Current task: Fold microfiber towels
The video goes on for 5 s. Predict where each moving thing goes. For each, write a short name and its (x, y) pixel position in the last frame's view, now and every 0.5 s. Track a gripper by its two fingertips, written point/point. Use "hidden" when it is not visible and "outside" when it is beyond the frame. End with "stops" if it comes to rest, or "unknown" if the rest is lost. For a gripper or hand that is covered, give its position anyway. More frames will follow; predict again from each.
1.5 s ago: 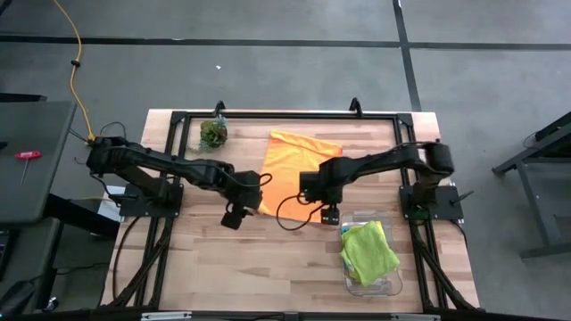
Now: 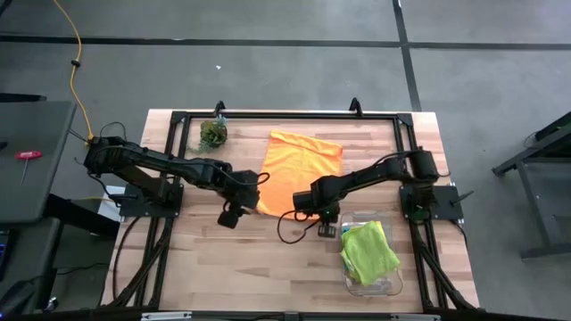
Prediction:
orange microfiber towel: (299, 178) (299, 175) (299, 171) (299, 168) (299, 168) (299, 168) (299, 168) (298, 168) (294, 170) stops
robot's left gripper: (253, 206)/(249, 214) (250, 196)/(247, 204) (255, 191)/(254, 200) (262, 196)/(261, 204) (262, 199)/(262, 208) (260, 195)/(261, 208) (254, 191)/(255, 202) (249, 196)/(249, 196) (241, 206)/(241, 206) (248, 172)/(248, 172) (250, 159)/(250, 159)
robot's right gripper: (331, 220)/(331, 220) (323, 205)/(323, 205) (321, 183)/(321, 183) (321, 176)/(321, 176) (319, 175)/(319, 175) (318, 175)/(318, 175) (318, 175)/(318, 175) (321, 178)/(321, 178) (322, 206)/(322, 206) (324, 171)/(324, 171) (327, 157)/(327, 157)

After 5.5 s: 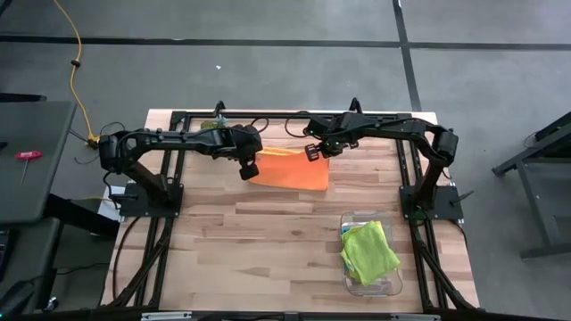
orange microfiber towel: (289, 169) (289, 167) (289, 167) (290, 167) (293, 168) (302, 170) (311, 172) (322, 174) stops
robot's left gripper: (252, 154)/(252, 154) (252, 147)/(253, 149) (242, 137)/(246, 146) (257, 162)/(259, 170) (263, 158)/(266, 165) (263, 158)/(266, 165) (262, 159)/(266, 166) (261, 158)/(264, 165) (260, 158)/(264, 165) (260, 159)/(264, 165) (264, 164)/(267, 170)
robot's right gripper: (326, 155)/(326, 155) (324, 153)/(327, 152) (337, 152)/(347, 147) (331, 171)/(341, 167) (322, 175)/(331, 176) (315, 176)/(324, 178) (328, 176)/(328, 176) (355, 181)/(355, 181) (356, 185)/(356, 185) (355, 184)/(357, 185) (359, 159)/(368, 159)

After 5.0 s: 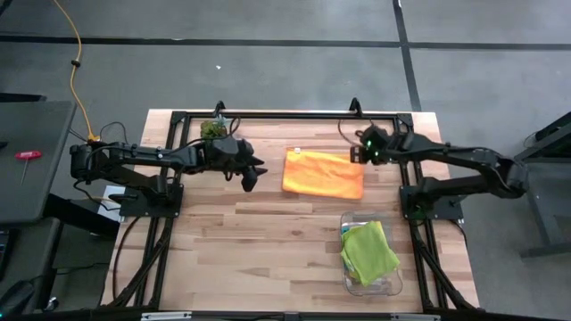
robot's left gripper: (264, 164)/(267, 170) (276, 161)/(276, 168) (276, 164)/(276, 170) (276, 164)/(276, 171) (276, 165)/(276, 171) (276, 166)/(276, 172) (276, 164)/(276, 170) stops
robot's right gripper: (359, 159)/(368, 159) (358, 154)/(366, 155) (353, 157)/(362, 158) (353, 160)/(362, 160) (352, 159)/(360, 160) (354, 157)/(354, 157) (330, 176)/(330, 176) (323, 215)/(323, 215) (319, 209)/(322, 208) (347, 179)/(355, 176) (355, 171)/(363, 172)

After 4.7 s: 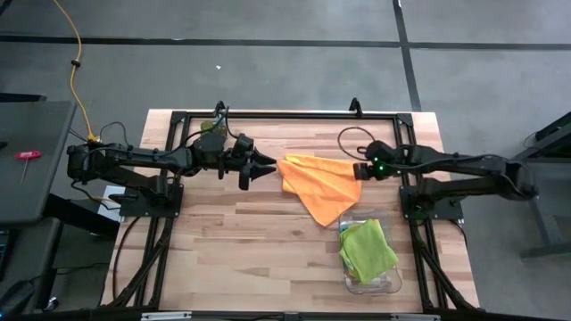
orange microfiber towel: (324, 184) (324, 184) (324, 183) (324, 182) (327, 180) (330, 176) (330, 176) (328, 176) (328, 175) (328, 173) (330, 170)
robot's right gripper: (358, 176)/(367, 175) (353, 171)/(361, 173) (344, 169)/(351, 172) (347, 154)/(353, 159) (355, 145)/(360, 152) (354, 137)/(357, 145) (351, 148)/(356, 155) (337, 149)/(342, 156) (326, 147)/(332, 154) (330, 132)/(334, 140) (340, 139)/(344, 147)

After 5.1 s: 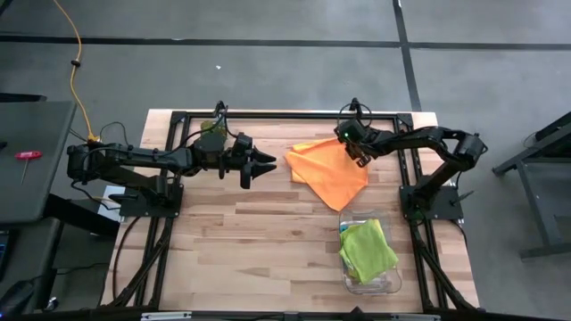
robot's right gripper: (340, 141)/(346, 149) (322, 136)/(329, 140) (299, 147)/(306, 150) (297, 148)/(305, 152) (287, 136)/(293, 142) (297, 123)/(303, 128) (336, 149)/(345, 151) (344, 153)/(352, 156) (345, 141)/(352, 145) (349, 126)/(356, 131) (339, 135)/(344, 131)

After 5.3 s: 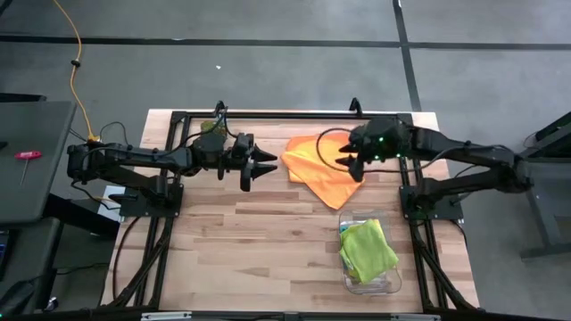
robot's right gripper: (336, 160)/(339, 151) (334, 187)/(340, 181) (331, 208)/(337, 200) (332, 211)/(338, 203) (334, 211)/(337, 207) (337, 211)/(338, 211) (336, 190)/(336, 190) (348, 161)/(348, 161) (355, 148)/(355, 148) (356, 141)/(356, 141) (359, 137)/(359, 137)

